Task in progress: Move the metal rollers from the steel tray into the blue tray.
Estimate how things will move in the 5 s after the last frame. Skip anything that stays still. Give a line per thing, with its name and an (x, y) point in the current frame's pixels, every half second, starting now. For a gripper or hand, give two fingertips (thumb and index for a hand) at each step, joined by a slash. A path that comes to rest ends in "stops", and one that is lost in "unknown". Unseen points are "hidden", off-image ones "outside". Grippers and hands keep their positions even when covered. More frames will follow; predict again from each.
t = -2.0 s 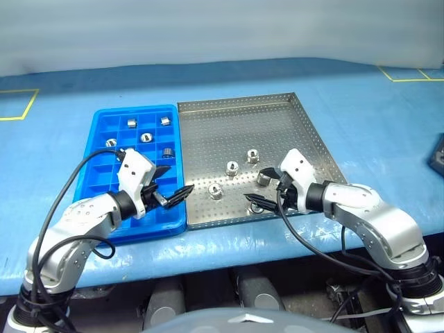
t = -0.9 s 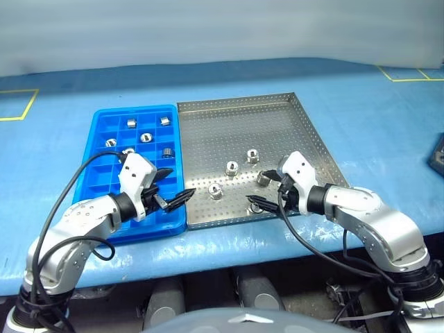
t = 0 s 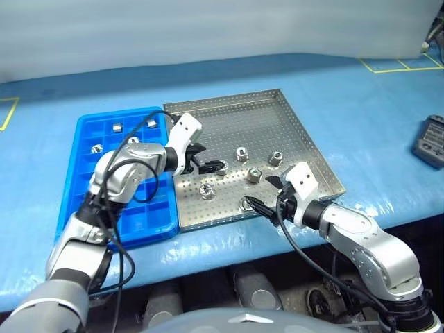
metal roller: (221, 167) (204, 169) (200, 165) (186, 137) (133, 155) (111, 172) hidden (92, 182) (86, 186) (83, 188) (90, 183)
metal roller: (206, 191) (191, 193) (191, 194) (193, 193) (212, 191) (221, 191) (219, 190) (212, 191) (206, 191) (205, 191) (165, 153)
metal roller: (241, 154) (223, 152) (224, 153) (225, 153) (249, 156) (260, 157) (258, 156) (248, 155) (242, 154) (239, 153) (246, 154)
metal roller: (275, 159) (257, 154) (257, 154) (259, 155) (283, 162) (294, 165) (292, 164) (282, 161) (276, 159) (273, 158) (280, 160)
metal roller: (254, 176) (238, 173) (238, 173) (239, 173) (260, 178) (271, 180) hidden (259, 176) (254, 176) (252, 176) hidden
metal roller: (248, 204) (233, 201) (234, 202) (235, 202) hidden hidden hidden (253, 205) (249, 203) (247, 203) hidden
left gripper: (206, 148)/(225, 164) (206, 155)/(221, 166) (200, 160)/(208, 168) (187, 132)/(197, 139) (132, 153)/(142, 155) (105, 168)/(121, 169) (130, 136)/(157, 139) (189, 163)/(209, 183) (200, 175)/(212, 195) (206, 182)/(214, 198) (161, 148)/(175, 154)
right gripper: (265, 178)/(244, 196) (270, 179)/(247, 195) (267, 175)/(243, 193) (253, 173)/(232, 193) (221, 176)/(205, 201) (207, 178)/(192, 206) (217, 176)/(201, 202) (242, 179)/(224, 201) (244, 180)/(225, 202) (244, 180)/(224, 201) (225, 175)/(207, 200)

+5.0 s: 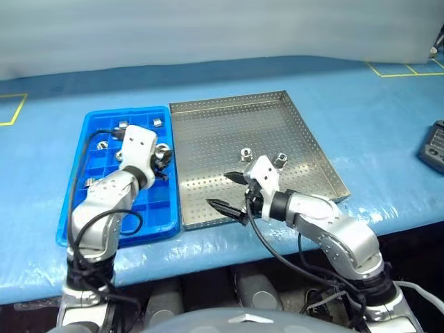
metal roller: (91, 183) hidden hidden hidden (67, 200) (57, 209) (54, 212) (55, 211) hidden hidden (117, 168)
metal roller: (162, 151) (123, 180) (127, 186) (122, 193) (96, 210) (87, 217) (84, 220) (85, 219) hidden (141, 183) (140, 184)
metal roller: (246, 154) (262, 158) (260, 157) (250, 156) (225, 153) (217, 152) (212, 150) (187, 133) (135, 132) (105, 179) (104, 201)
metal roller: (280, 160) (297, 166) (294, 165) (285, 162) (259, 154) (250, 152) (247, 152) (257, 154) (284, 163) (304, 171) (303, 170)
metal roller: hidden (273, 181) hidden hidden (239, 172) (231, 172) (229, 171) (230, 171) hidden hidden (279, 183)
metal roller: hidden hidden hidden (255, 205) (236, 201) (229, 201) (227, 201) (228, 201) hidden hidden hidden
left gripper: (158, 146)/(172, 151) (117, 177)/(130, 178) (125, 151)/(152, 154) (154, 130)/(184, 136) (208, 125)/(230, 131) (211, 138)/(227, 144) (211, 145)/(223, 152) (185, 128)/(198, 133) (127, 128)/(148, 129) (96, 177)/(119, 175) (98, 190)/(126, 188)
right gripper: (223, 174)/(206, 200) (208, 178)/(194, 206) (227, 175)/(210, 200) (250, 174)/(230, 195) (264, 175)/(241, 193) (266, 174)/(241, 191) (261, 172)/(237, 190) (239, 168)/(218, 190) (201, 171)/(187, 200) (175, 183)/(167, 217) (181, 182)/(171, 215)

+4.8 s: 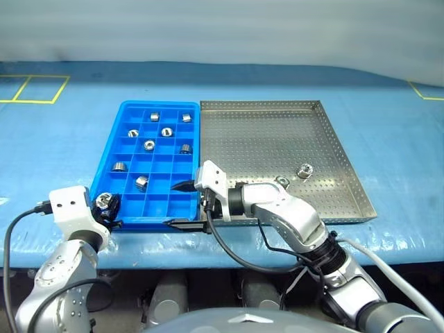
metal roller: (119, 166) (114, 169) (97, 179) (90, 183) (91, 183) (92, 182) (92, 182) (96, 179) (98, 178) (109, 172) (125, 164)
metal roller: (142, 182) (137, 185) (123, 192) (116, 196) (117, 196) (118, 196) (118, 196) (121, 193) (123, 191) hidden (153, 178)
metal roller: (104, 201) hidden (87, 225) (86, 226) (86, 226) (87, 225) (87, 225) (90, 222) (92, 221) (101, 214) hidden
metal roller: (305, 171) (300, 169) hidden (275, 160) (263, 149) (248, 151) (247, 151) (250, 151) (248, 149) (217, 140) (187, 150)
metal roller: (281, 184) (276, 182) (263, 178) (257, 177) (258, 179) (255, 179) (257, 176) hidden hidden (282, 185) (288, 188)
left gripper: (94, 198)/(117, 195) (103, 178)/(139, 178) (164, 164)/(195, 176) (199, 167)/(227, 186) (205, 173)/(232, 192) (204, 172)/(232, 192) (205, 173)/(232, 192) (204, 174)/(231, 193) (200, 173)/(229, 191) (174, 169)/(205, 182) (145, 173)/(180, 180)
right gripper: (171, 187)/(163, 222) (196, 174)/(183, 204) (246, 166)/(230, 176) (271, 156)/(257, 162) (275, 149)/(262, 159) (275, 148)/(262, 159) (266, 135)/(248, 139) (260, 142)/(243, 145) (253, 143)/(239, 146) (219, 134)/(208, 139) (188, 143)/(178, 149)
white-gloved hand: outside outside (345, 148)/(334, 142) (308, 147)/(299, 143) (267, 147)/(260, 140) (254, 145)/(248, 131) (416, 283)/(402, 276) outside outside outside outside

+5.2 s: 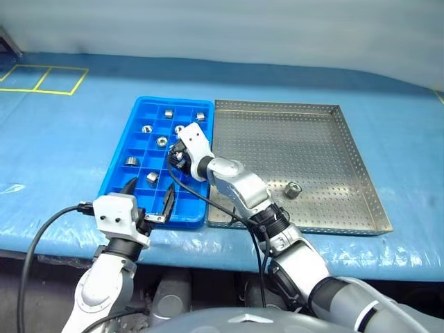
metal roller: (131, 162) (135, 160) (110, 171) (90, 183) (94, 181) (101, 176) (119, 166) (130, 162) (132, 161) (107, 173) (99, 178)
metal roller: (153, 178) (155, 176) (133, 186) (117, 196) (120, 194) (126, 190) (142, 182) (151, 178) (153, 177) (132, 187) (123, 191)
metal roller: hidden hidden (101, 213) (85, 226) (89, 224) (95, 218) hidden (120, 199) (121, 198) (100, 214) (92, 220)
metal roller: (180, 160) (179, 164) (156, 170) (138, 176) (141, 175) (147, 172) (164, 167) (173, 164) (176, 164) (153, 171) (145, 173)
metal roller: (293, 190) (296, 191) (273, 183) (257, 178) (246, 169) (233, 158) (192, 163) (185, 177) (191, 182) (171, 187) (164, 189)
metal roller: hidden hidden (266, 210) (252, 205) (255, 205) (260, 207) hidden hidden hidden (264, 208) (258, 205)
left gripper: (137, 177)/(173, 182) (146, 171)/(182, 178) (191, 167)/(221, 185) (204, 169)/(232, 189) (196, 171)/(224, 189) (185, 174)/(215, 189) (153, 181)/(187, 189) (148, 193)/(184, 201) (164, 185)/(198, 196) (187, 178)/(217, 193) (196, 187)/(224, 205)
right gripper: (181, 152)/(171, 159) (178, 144)/(162, 157) (243, 135)/(225, 145) (266, 165)/(248, 173) (248, 159)/(235, 168) (231, 147)/(218, 156) (186, 153)/(174, 162) (181, 169)/(170, 180) (198, 160)/(182, 178) (242, 162)/(227, 180) (251, 187)/(236, 203)

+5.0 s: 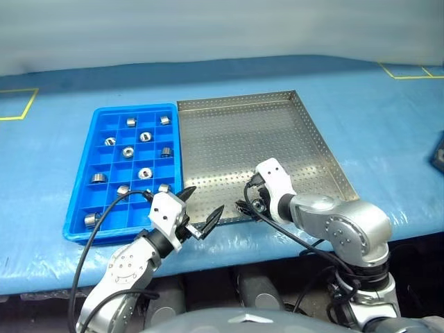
metal roller: (99, 178) (105, 175) (105, 175) (107, 174) (109, 173) (110, 172) (111, 172) (113, 171) (119, 168) (130, 162) (140, 159)
metal roller: (123, 191) (129, 188) (129, 188) (131, 187) (133, 186) (133, 186) (134, 186) (136, 185) (141, 183) (151, 178) (159, 176)
metal roller: (92, 220) (98, 216) (98, 216) (100, 215) (101, 213) (102, 213) (103, 212) (105, 211) (110, 208) (120, 201) (128, 196)
metal roller: (145, 173) (151, 171) (151, 171) (152, 171) (154, 170) (155, 170) (156, 170) (158, 169) (163, 168) (173, 165) (182, 163)
metal roller: (164, 189) (169, 188) (169, 188) (171, 187) (172, 187) (173, 187) (174, 186) (176, 186) (180, 185) (187, 184) hidden
metal roller: (258, 205) (262, 207) (262, 207) (264, 208) (266, 208) (266, 209) (266, 209) (265, 210) (222, 176) (185, 163) (182, 182)
left gripper: (196, 187)/(224, 205) (194, 189)/(222, 207) (193, 187)/(221, 205) (191, 187)/(219, 205) (189, 188)/(217, 205) (188, 188)/(217, 205) (187, 189)/(216, 205) (184, 190)/(214, 206) (165, 189)/(197, 202) (131, 193)/(167, 199) (129, 198)/(167, 204)
right gripper: (251, 187)/(236, 203) (255, 193)/(246, 206) (254, 190)/(248, 204) (260, 192)/(254, 202) (266, 193)/(260, 200) (266, 198)/(261, 205) (264, 202)/(258, 209) (264, 203)/(259, 210) (222, 169)/(215, 175) (185, 156)/(178, 165) (185, 167)/(175, 184)

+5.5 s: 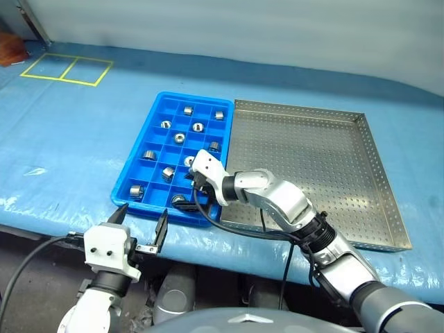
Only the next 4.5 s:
metal roller: (149, 155) (130, 162) (121, 166) stops
metal roller: (168, 173) (151, 178) (143, 182) stops
metal roller: (190, 162) (173, 165) (164, 167) (164, 167) hidden hidden (162, 168) stops
metal roller: hidden (189, 184) (180, 184) hidden hidden hidden (238, 90) hidden hidden hidden
metal roller: (178, 201) (167, 203) (160, 204) (160, 204) (160, 201) (164, 193) (228, 105) hidden hidden hidden
left gripper: (128, 203)/(166, 208) (147, 182)/(181, 195) (152, 183)/(186, 196) stops
right gripper: (185, 178)/(173, 203) (214, 157)/(197, 178) (219, 158)/(201, 177) (220, 158)/(201, 177) (220, 159)/(201, 177) (220, 159)/(201, 179) stops
white-gloved hand: outside (253, 31)/(240, 31) (187, 187)/(173, 182) (178, 190)/(164, 181) (165, 188)/(155, 180) (165, 185)/(156, 179) (244, 107)/(221, 97) outside (250, 171)/(242, 163) outside

